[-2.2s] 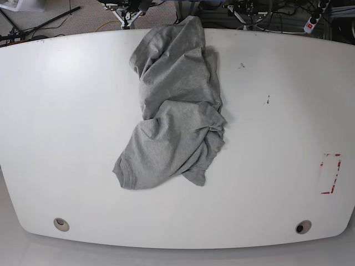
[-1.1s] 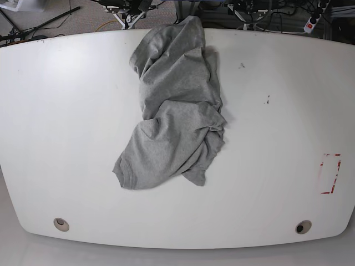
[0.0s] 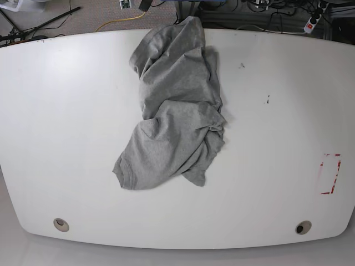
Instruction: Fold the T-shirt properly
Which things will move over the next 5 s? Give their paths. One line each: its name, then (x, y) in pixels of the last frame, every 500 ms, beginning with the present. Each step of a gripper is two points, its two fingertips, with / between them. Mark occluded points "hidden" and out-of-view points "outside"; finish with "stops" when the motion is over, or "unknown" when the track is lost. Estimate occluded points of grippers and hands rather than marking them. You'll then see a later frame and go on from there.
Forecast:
robot's left gripper: outside outside (296, 19)/(275, 15) (296, 35)/(275, 32) (301, 41)/(270, 39) (307, 49)/(277, 48) (309, 56)/(279, 54) (310, 60)/(280, 58) (292, 64)/(262, 59) (248, 64)/(222, 49) (233, 69)/(210, 50)
robot's right gripper: outside outside (120, 19)/(116, 20) (120, 65)/(112, 66) (121, 111)/(107, 114) (130, 144)/(117, 145) (140, 145)/(130, 141) (143, 144)/(134, 140) (138, 143)/(138, 143) (128, 165)/(128, 165) (124, 195)/(124, 195)

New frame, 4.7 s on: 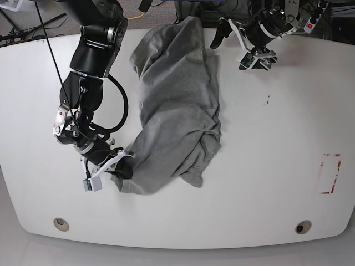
grey T-shirt: (172, 111) (170, 113) (169, 114) (169, 115) (176, 117) (190, 117) (200, 117) (205, 116) (205, 115) (206, 118) (206, 149)
robot's left gripper: (239, 66)/(215, 48) (233, 66)/(210, 47) (225, 68)/(203, 49) (209, 62)/(207, 61) (229, 73)/(229, 72) (251, 84)/(250, 84) (266, 90)/(265, 89) (272, 89)/(271, 89) (273, 90)/(272, 89) (278, 95)/(277, 95) (293, 145)/(292, 144)
robot's right gripper: (127, 175)/(127, 175) (117, 213)/(116, 213) (111, 221)/(111, 221) (106, 226)/(106, 226) (96, 231)/(95, 231) (131, 170)/(118, 171) (125, 162)/(106, 158) (120, 158)/(104, 151) (132, 151)/(126, 148) (117, 159)/(116, 159) (108, 202)/(107, 202)

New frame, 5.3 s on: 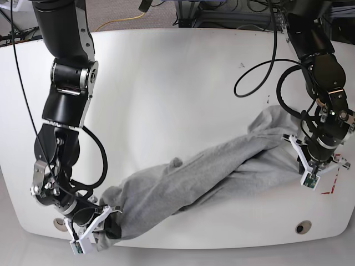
grey T-shirt: (206, 177) (222, 219) (225, 231) (224, 212) (223, 173) (222, 134) (225, 121) (226, 109) stops
robot's left gripper: (304, 176)/(303, 175) (343, 224)/(341, 224) outside outside (346, 149)/(346, 149) (340, 107)/(339, 106) (341, 81)/(341, 81) (345, 78)/(344, 78) (349, 80)/(339, 76) (351, 87)/(340, 84) outside/(348, 95)
robot's right gripper: (114, 236)/(113, 236) outside outside (100, 260)/(99, 261) (101, 189)/(100, 189) (102, 126)/(101, 126) (116, 90)/(115, 90) (116, 75)/(110, 77) (106, 94)/(87, 99) (112, 132)/(94, 131) (119, 133)/(100, 130)

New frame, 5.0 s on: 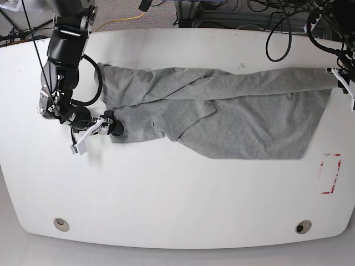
grey T-shirt: (226, 109) (226, 109) (226, 109) (226, 110) (226, 110) (223, 114) (218, 120) (214, 157) (220, 202) (235, 229) (231, 227)
robot's left gripper: outside/(348, 95) outside/(352, 114) outside/(337, 135) (329, 148)/(307, 150) (307, 151)/(285, 151) (291, 147)/(287, 147) (293, 145)/(291, 145) (319, 178)/(318, 178) (352, 216)/(350, 216) outside outside
robot's right gripper: (119, 133)/(100, 130) (127, 129)/(119, 128) (123, 128)/(123, 128) (123, 129)/(123, 129) (123, 131)/(123, 131) (121, 131)/(121, 131) (112, 154)/(111, 154) (98, 199)/(98, 199) (85, 258)/(85, 258) outside outside

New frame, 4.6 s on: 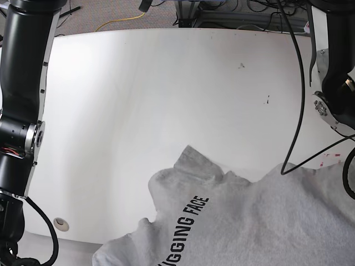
grey T-shirt: (239, 233) (229, 226) (238, 197) (251, 163) (263, 154) (268, 149) (273, 143) (274, 143) (275, 143) (274, 141) (243, 129)
robot's left gripper: outside outside (344, 209)/(343, 209) (330, 159)/(329, 158) (354, 113)/(353, 112) outside outside outside outside outside outside
robot's right gripper: outside outside (43, 251)/(43, 251) (55, 201)/(55, 201) (120, 189)/(103, 194) (158, 168)/(138, 173) (173, 168)/(155, 169) (198, 161)/(179, 164) (188, 165)/(185, 165) (186, 163)/(186, 163) (130, 149)/(129, 149)

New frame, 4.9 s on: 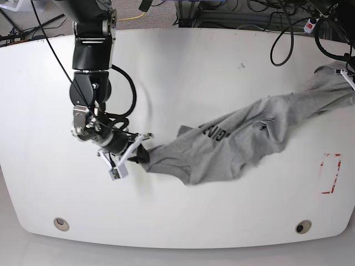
grey T-shirt: (251, 132) (220, 120) (191, 128) (195, 173) (201, 208) (189, 170) (178, 132) (179, 113) (184, 100) stops
robot's left gripper: outside (353, 123)/(352, 123) (330, 174)/(328, 173) (324, 209)/(323, 209) (349, 235)/(348, 235) (336, 193)/(334, 193) (321, 132)/(320, 131) (316, 99)/(314, 98) (316, 90)/(315, 90) stops
robot's right gripper: (146, 158)/(145, 158) (94, 127)/(94, 127) (62, 162)/(61, 162) (45, 210)/(44, 210) (29, 240)/(28, 241) (30, 191)/(29, 191) (44, 120)/(43, 120) (54, 86)/(53, 86) (71, 77)/(45, 79) (94, 114)/(69, 118) (116, 133)/(95, 137)

